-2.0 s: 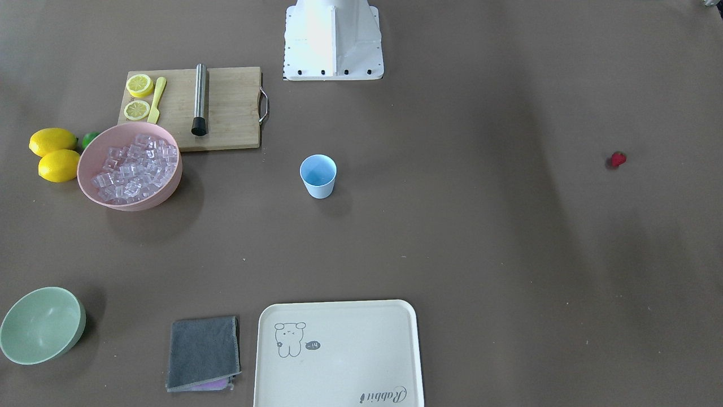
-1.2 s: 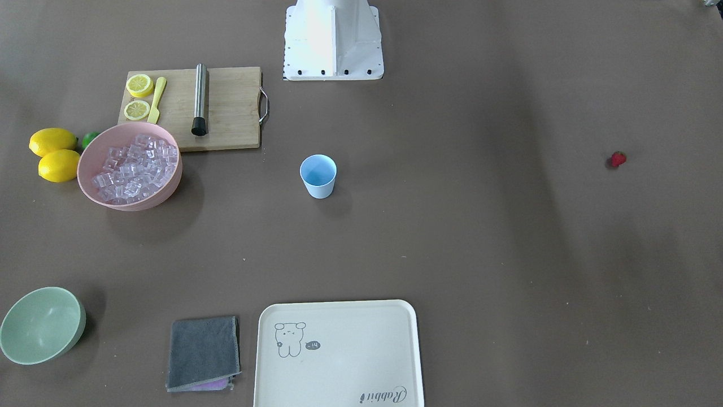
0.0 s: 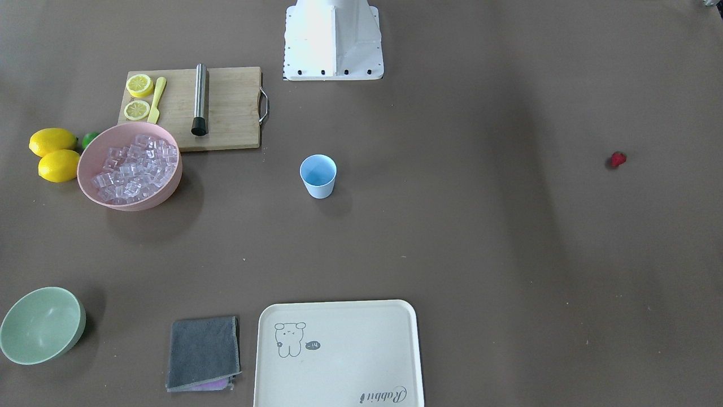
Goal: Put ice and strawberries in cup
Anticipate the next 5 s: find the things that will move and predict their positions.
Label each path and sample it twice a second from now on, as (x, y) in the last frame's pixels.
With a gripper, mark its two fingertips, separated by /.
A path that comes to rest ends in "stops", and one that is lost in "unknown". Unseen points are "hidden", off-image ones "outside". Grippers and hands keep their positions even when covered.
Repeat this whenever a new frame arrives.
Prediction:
clear ice cube: (130, 168) (130, 168) (130, 168) (130, 168) (130, 168) (130, 168) (130, 168) (130, 168) (131, 168) (131, 168) (149, 168)
robot's left gripper: outside outside outside/(690, 183) outside/(682, 185) stops
robot's right gripper: outside outside outside outside (67, 182)/(21, 180) (120, 177)/(77, 175) (142, 170)/(104, 168) (151, 170)/(118, 169) (148, 168)/(114, 168) (149, 169)/(118, 170) (142, 170)/(123, 170)

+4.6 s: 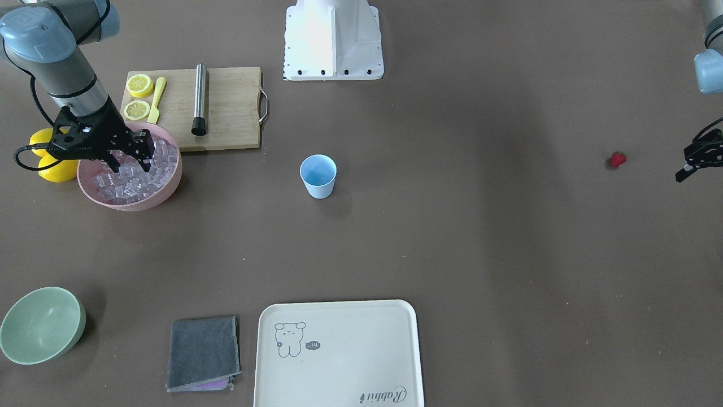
clear ice cube: (131, 168) (155, 168) (178, 168) (217, 167) (295, 164) (314, 163) (321, 167) (315, 181) stops
robot's right gripper: (148, 170)/(119, 170) (139, 170)/(119, 170) (153, 169)/(132, 170) (235, 164)/(214, 167) (309, 163)/(289, 165) (330, 164)/(310, 166) (336, 164)/(315, 166) (340, 162)/(298, 167) (263, 181)/(218, 182) (203, 185)/(157, 190) (165, 186)/(119, 191)

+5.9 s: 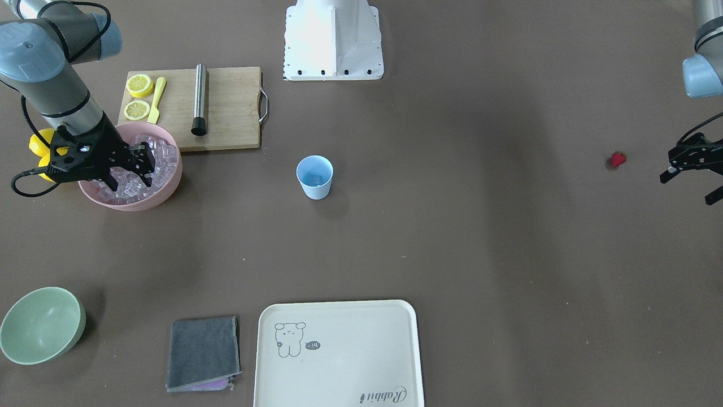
clear ice cube: (132, 188) (133, 188) (133, 188) (143, 186) (181, 179) (233, 170) (286, 162) (309, 166) (317, 171) (317, 176) (316, 179)
robot's left gripper: (707, 202)/(665, 182) (706, 202)/(663, 182) (704, 202)/(662, 182) (701, 202)/(659, 182) (699, 202)/(657, 182) (699, 202)/(657, 181) (698, 201)/(656, 181) (695, 201)/(654, 181) stops
robot's right gripper: (151, 183)/(115, 188) (155, 184)/(128, 187) (145, 186)/(134, 187) (141, 185)/(130, 186) (187, 177)/(175, 178) (241, 169)/(229, 170) (292, 161)/(281, 163) (323, 168)/(312, 169) (324, 170)/(313, 171) (312, 165)/(272, 165) (214, 177)/(163, 180)

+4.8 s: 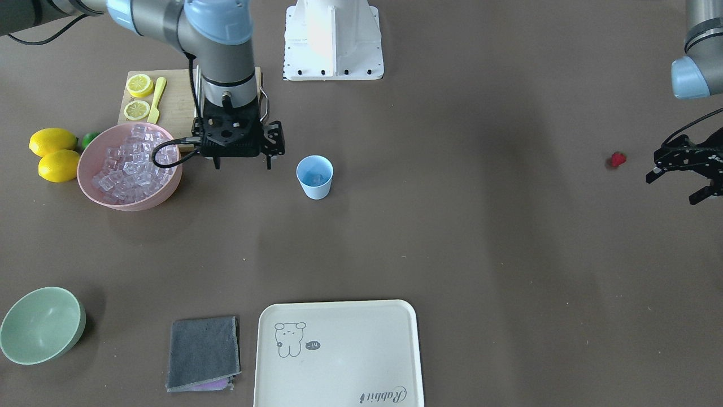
red strawberry: (617, 159) (617, 159) (617, 159) (617, 159) (617, 159) (617, 159) (617, 159) (617, 159) (607, 162) (591, 165) (528, 165)
robot's left gripper: (691, 201)/(651, 181) (693, 193)/(653, 175) (695, 187)/(655, 168) (697, 183)/(657, 165) (705, 175)/(666, 160) (663, 175)/(626, 162) (648, 171)/(613, 158) (637, 168)/(605, 154) (626, 167)/(607, 158) (608, 164)/(597, 158) (546, 185)/(536, 178)
robot's right gripper: (268, 167)/(222, 167) (138, 189)/(82, 197) outside outside outside outside outside stops

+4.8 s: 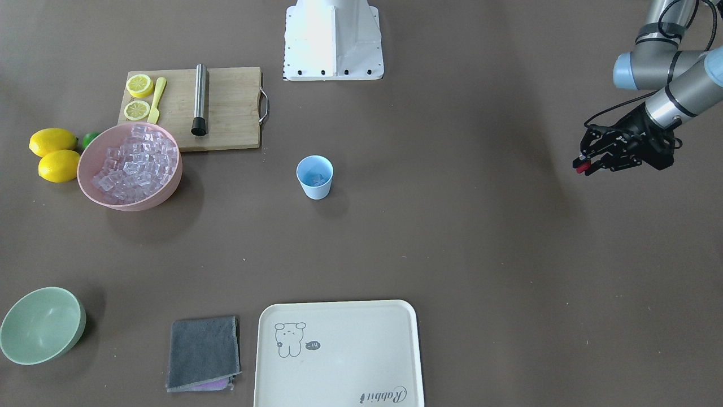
red strawberry: (583, 167) (465, 161) (357, 157) (341, 164) (325, 172) (311, 179) stops
robot's left gripper: (585, 173)/(574, 167) (474, 185)/(464, 178) (358, 163)/(348, 156) (320, 161)/(308, 154) (313, 170)/(300, 164) (322, 174)/(295, 160) (366, 188)/(331, 170) (506, 223)/(470, 204) (654, 221)/(616, 196) outside outside

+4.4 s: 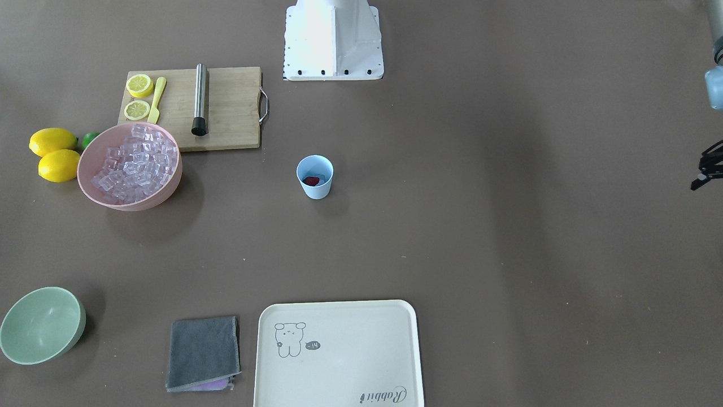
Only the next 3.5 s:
robot's left gripper: outside/(695, 188) outside outside stops

